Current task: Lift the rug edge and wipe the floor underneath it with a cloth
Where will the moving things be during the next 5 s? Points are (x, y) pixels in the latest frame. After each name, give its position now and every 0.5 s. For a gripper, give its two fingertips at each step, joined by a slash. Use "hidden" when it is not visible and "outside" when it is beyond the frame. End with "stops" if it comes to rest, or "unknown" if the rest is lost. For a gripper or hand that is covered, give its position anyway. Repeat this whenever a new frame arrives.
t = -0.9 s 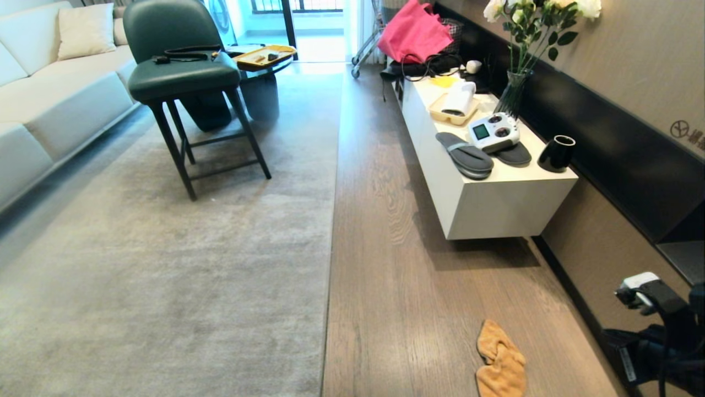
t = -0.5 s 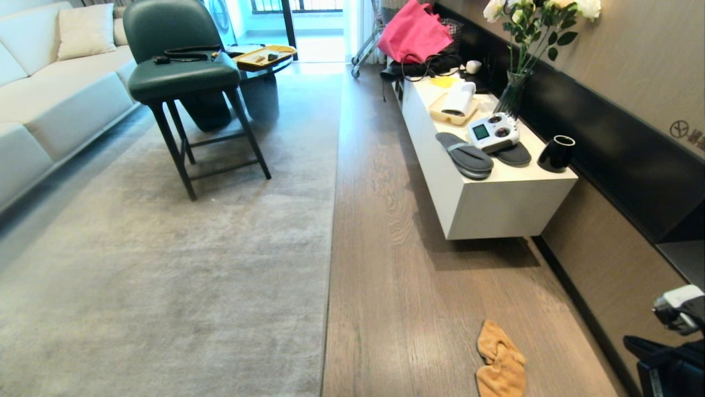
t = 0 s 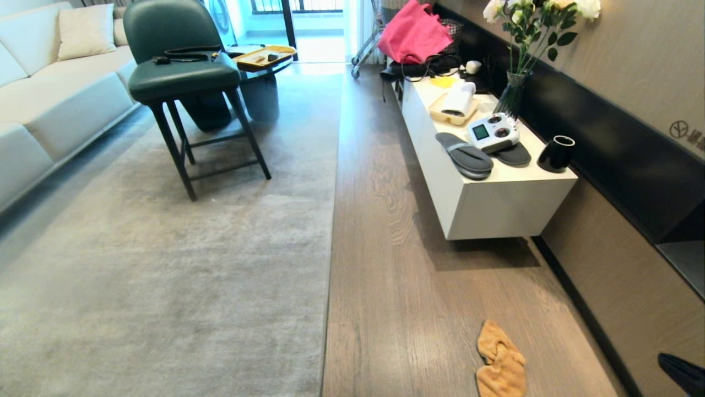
robot's right gripper: (662, 350)/(663, 349) outside outside outside stops

